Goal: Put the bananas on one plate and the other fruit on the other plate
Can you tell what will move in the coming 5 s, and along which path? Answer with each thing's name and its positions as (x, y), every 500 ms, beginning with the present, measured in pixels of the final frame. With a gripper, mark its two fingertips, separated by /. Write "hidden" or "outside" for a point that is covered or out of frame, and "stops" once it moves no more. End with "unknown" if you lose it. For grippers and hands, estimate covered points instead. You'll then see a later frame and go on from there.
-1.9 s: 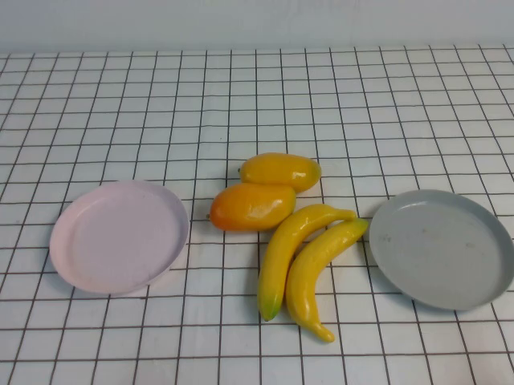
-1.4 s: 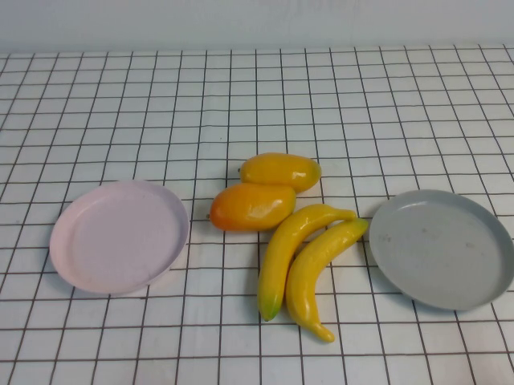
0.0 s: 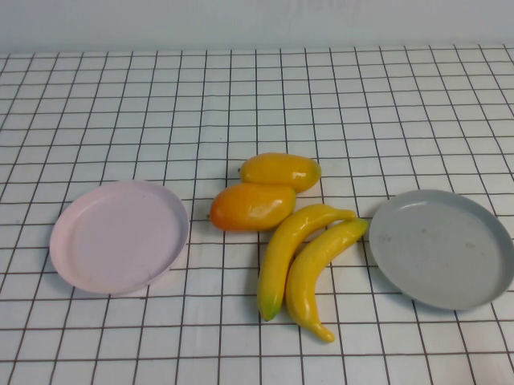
orange-red mango: (253, 206) (253, 206) (253, 206) (253, 206) (251, 204) (249, 202) (221, 195) (108, 221) (89, 233) stops
robot's left gripper: outside outside (68, 217)/(94, 234) (210, 166)/(233, 218) (244, 182)/(259, 231) (235, 184)/(249, 229) (227, 155)/(244, 185) (89, 200)/(123, 216) (65, 232)/(100, 241) (68, 226)/(102, 235) (63, 230)/(97, 239)

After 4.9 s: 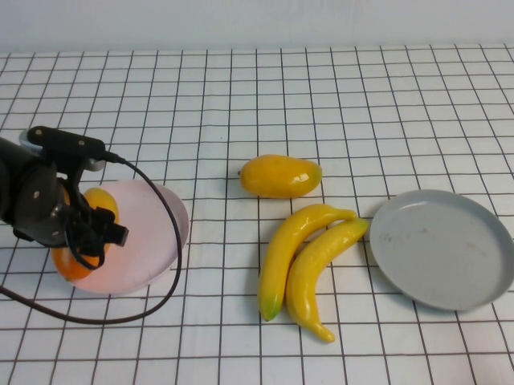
orange-red mango: (86, 233) (95, 235) (102, 235) (91, 236) (103, 236) (99, 236) (96, 236) (94, 236) (87, 235) (96, 235) (98, 236)
yellow mango: (280, 176) (280, 176) (280, 176) (280, 176) (282, 177) (274, 162) (227, 171) (158, 220) (156, 232) stops
robot's left gripper: (63, 230)/(97, 239) (61, 231)/(107, 244) (88, 182)/(132, 216) (224, 145)/(236, 194) (269, 153)/(277, 196) (271, 159)/(282, 191) (197, 154)/(225, 176) (133, 225)/(169, 238) (125, 226)/(171, 242) (88, 164)/(137, 182) (82, 248)/(83, 249)

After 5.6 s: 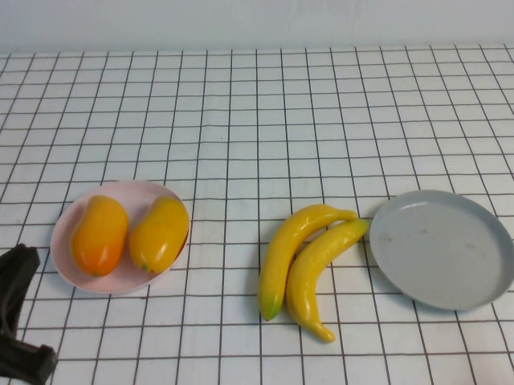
robot's left gripper: (31, 257)/(31, 257) outside outside outside outside outside stops
robot's right gripper: outside outside outside outside outside outside outside outside outside (419, 256)/(419, 256) (305, 284)/(349, 274)

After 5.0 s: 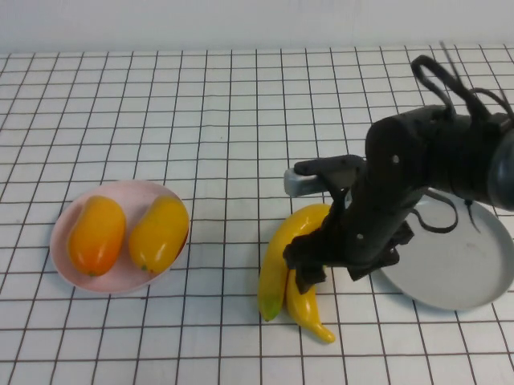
yellow banana: (315, 273) (311, 267) (309, 265) (419, 217) (460, 213) (457, 228) stops
yellow banana: (288, 249) (273, 249) (260, 250) (260, 250) (260, 250) (260, 250) (260, 250) (261, 251) (359, 188) (415, 231) (407, 234)
robot's right gripper: (305, 284)/(349, 274) (277, 290)/(318, 284) (287, 287)/(311, 284) (385, 227)/(412, 221) (451, 235)/(477, 229) (428, 238)/(478, 227) (264, 239)/(306, 225) (242, 279)/(273, 266) (343, 221)/(369, 212) (409, 245)/(451, 239) (458, 169)/(461, 169)

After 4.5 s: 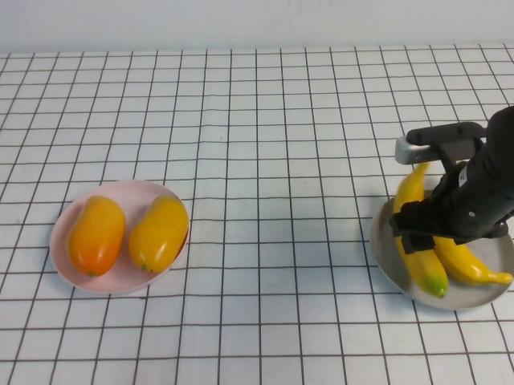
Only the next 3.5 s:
yellow banana: (415, 231) (407, 234) stops
robot's right gripper: (409, 245)/(451, 239) (458, 169)/(461, 169) outside outside outside outside stops

